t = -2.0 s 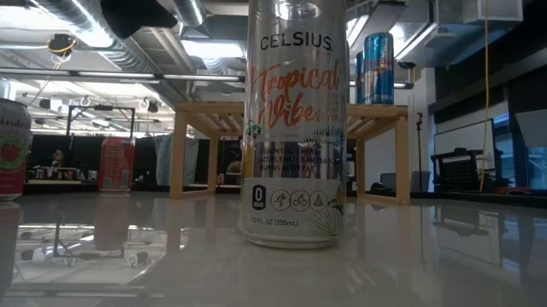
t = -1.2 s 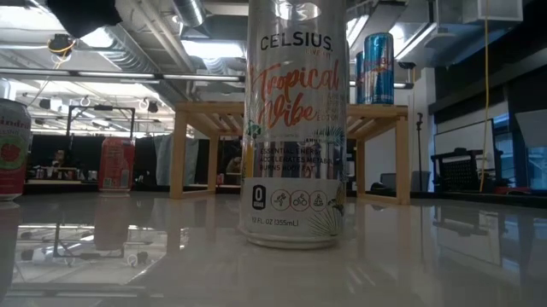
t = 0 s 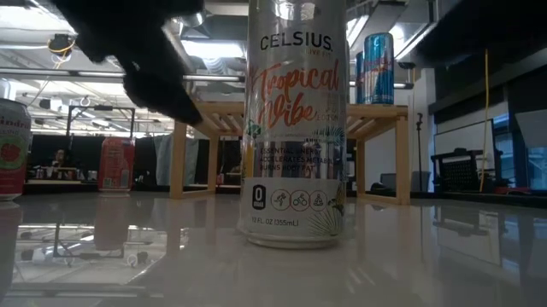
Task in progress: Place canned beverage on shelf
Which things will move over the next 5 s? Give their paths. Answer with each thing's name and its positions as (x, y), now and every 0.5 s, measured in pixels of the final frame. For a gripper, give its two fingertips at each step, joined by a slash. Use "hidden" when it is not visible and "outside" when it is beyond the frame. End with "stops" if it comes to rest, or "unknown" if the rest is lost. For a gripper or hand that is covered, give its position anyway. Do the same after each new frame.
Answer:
silver Celsius can: (295, 118) (280, 118) (275, 117) (277, 117) (278, 116) (278, 116) (275, 116) (284, 116) (303, 86) (322, 37) (331, 25)
robot's left gripper: (198, 126)/(181, 82) (245, 136)/(244, 97) (252, 127)/(248, 78) (243, 133)/(235, 84) (239, 136)/(229, 87) (240, 136)/(230, 87) (241, 135)/(232, 86) (240, 127)/(227, 65) (205, 73)/outside (158, 11)/outside outside
robot's right gripper: outside/(417, 33) (249, 54)/(316, 107) (228, 75)/(295, 114) (252, 94)/(314, 124) (286, 45)/(341, 96) outside/(333, 74) (232, 1)/(324, 92) (218, 78)/(293, 116) (257, 22)/(299, 54) outside/(318, 4) (306, 31)/(329, 36)

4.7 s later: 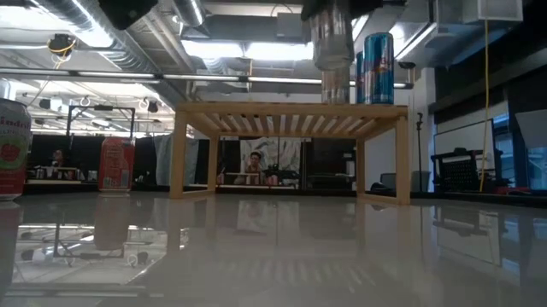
silver Celsius can: (330, 17) (332, 30) (334, 43) (340, 36) (341, 43) (342, 54) (341, 61) stops
robot's left gripper: (154, 1)/outside outside outside outside outside outside outside outside outside outside outside
robot's right gripper: (309, 11)/(332, 20) (307, 44)/(329, 48) (316, 52)/(337, 52) (331, 25)/(352, 29) (324, 41)/(345, 48) (326, 56)/(346, 60) (324, 60)/(344, 65) (323, 58)/(350, 63) (320, 56)/(350, 62) (315, 10)/(343, 18) outside

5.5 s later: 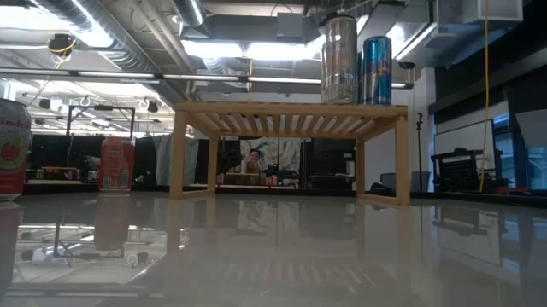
robot's left gripper: outside (32, 17)/outside (32, 46)/(49, 22) (71, 66)/(102, 51) (104, 91)/(135, 87) (116, 123)/(144, 126) (119, 135)/(141, 144) (114, 144)/(133, 156) (111, 151)/(129, 161) (124, 149)/(145, 152) (117, 125)/(139, 129)

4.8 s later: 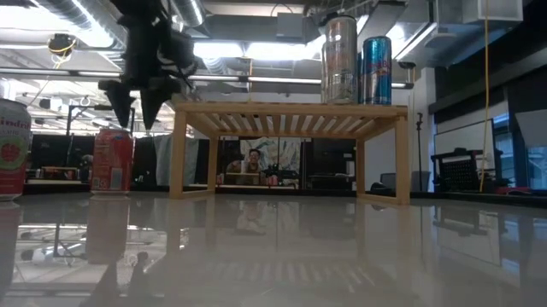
red Fanta can: (112, 162) (114, 162) (115, 162) (117, 162) (117, 162) (121, 163) (111, 127) (107, 94) (123, 85) (150, 94) (172, 128)
robot's left gripper: (126, 129)/(148, 129) (104, 127)/(125, 133) (108, 129)/(130, 133) (114, 124)/(137, 126) (109, 144)/(132, 147) (110, 143)/(128, 145) (105, 112)/(118, 105) (96, 82)/(93, 61) (106, 60)/(74, 24) (172, 84)/(133, 63) (204, 108)/(152, 103)

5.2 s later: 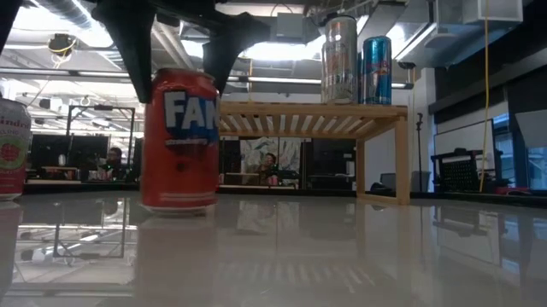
red Fanta can: (180, 142) (185, 143) (189, 144) (189, 144) (189, 144) (192, 144) (195, 145) (195, 144) (208, 99) (248, 18) (264, 35)
robot's left gripper: (210, 108)/(148, 102) (232, 60)/(181, 46) outside (155, 42)/(220, 25) (163, 84)/(225, 78) (160, 114)/(220, 111) (177, 117)/(217, 114) (177, 117)/(210, 114) (172, 94)/(200, 83) outside (253, 12)/outside

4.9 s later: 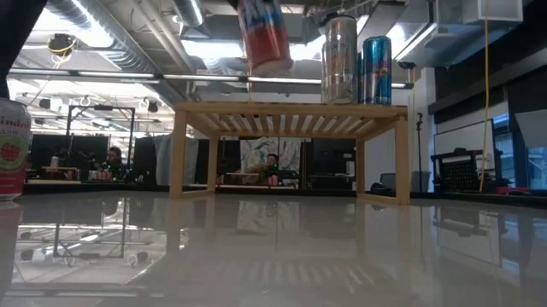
red Fanta can: (263, 27) (267, 65) (268, 90) (269, 116) (269, 136) (266, 142) (261, 150) stops
robot's left gripper: (254, 20)/outside (258, 54)/(270, 27) (250, 113)/(263, 96) (251, 124)/(265, 109) (258, 115)/(273, 97) (258, 117)/(277, 97) (261, 47)/(279, 6) outside (128, 12)/outside (130, 16)/outside (135, 16)/outside
robot's right gripper: outside outside outside outside outside outside outside outside outside/(271, 40) (238, 64)/(263, 90) (239, 91)/(264, 110)

